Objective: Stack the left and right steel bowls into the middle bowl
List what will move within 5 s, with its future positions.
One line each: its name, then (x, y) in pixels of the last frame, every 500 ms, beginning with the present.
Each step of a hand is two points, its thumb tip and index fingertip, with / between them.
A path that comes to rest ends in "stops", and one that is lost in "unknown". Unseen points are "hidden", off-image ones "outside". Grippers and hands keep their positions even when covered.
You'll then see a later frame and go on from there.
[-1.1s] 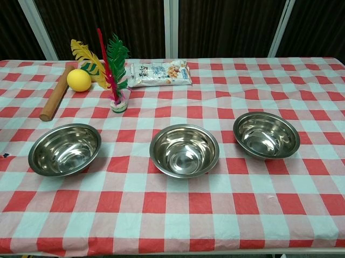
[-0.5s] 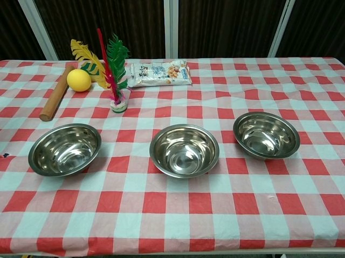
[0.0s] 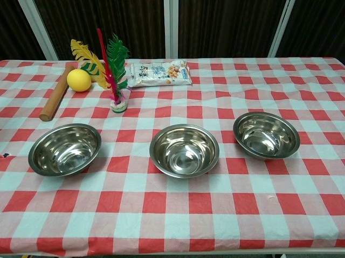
steel bowl: (266, 136) (266, 136) (266, 136) (265, 135) (268, 131) (253, 119) (203, 125) (186, 154) (183, 152) stops
left robot hand: outside outside outside outside outside outside outside outside outside (9, 156)/(28, 116) (26, 190)/(66, 153)
right robot hand: outside (339, 166)/(293, 112) (298, 166)/(262, 132) (276, 161)/(265, 149) (270, 155)/(267, 148) (255, 142)/(251, 135) (216, 149)/(208, 139) (240, 148)/(205, 113) (268, 112)/(211, 46) outside outside

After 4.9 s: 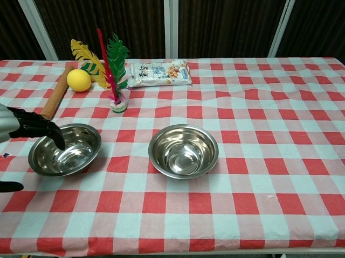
steel bowl: (65, 150) (65, 150) (64, 150) (61, 149) (72, 147) (81, 131) (139, 134) (167, 136) (181, 146) (183, 150) (183, 150)
left robot hand: (22, 187)/(63, 149) (37, 195)/(73, 164) (47, 189)/(69, 168) (56, 178)/(60, 167) (62, 172)/(58, 164) (72, 160)/(66, 154) (127, 164)/(120, 157) (152, 163)/(153, 155) (143, 157)/(181, 131) (54, 123)/(97, 84) outside

